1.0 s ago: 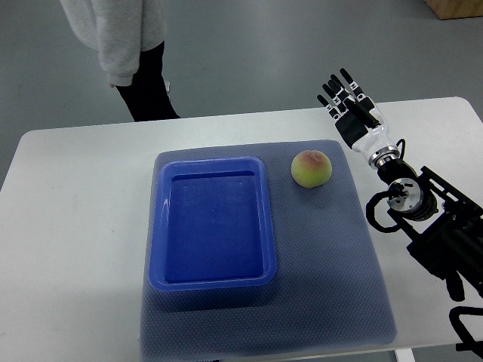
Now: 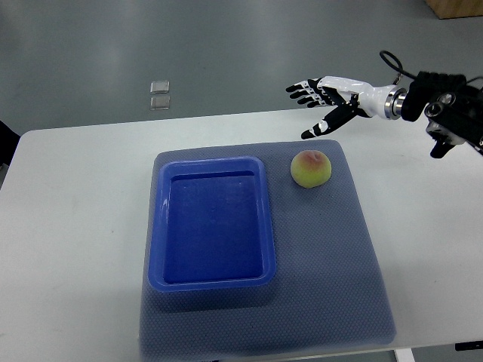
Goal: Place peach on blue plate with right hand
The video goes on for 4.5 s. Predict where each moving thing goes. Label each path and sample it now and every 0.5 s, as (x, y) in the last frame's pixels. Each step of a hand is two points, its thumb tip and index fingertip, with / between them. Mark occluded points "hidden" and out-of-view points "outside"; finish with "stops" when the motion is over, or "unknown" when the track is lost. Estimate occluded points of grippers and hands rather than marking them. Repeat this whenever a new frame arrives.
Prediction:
yellow-red peach: (311, 169) (311, 169) (311, 169) (311, 171) (319, 132) (305, 92) (247, 148) (203, 195) (212, 205) (215, 210)
black and white robot hand: (303, 136)/(288, 90) (332, 167)/(291, 135) (328, 182)/(291, 149) (326, 185)/(295, 159) (333, 147)/(303, 118) (323, 110)/(283, 78) (264, 164)/(228, 133) (219, 208)/(185, 176) (229, 213)/(189, 179) (203, 192)/(159, 152)

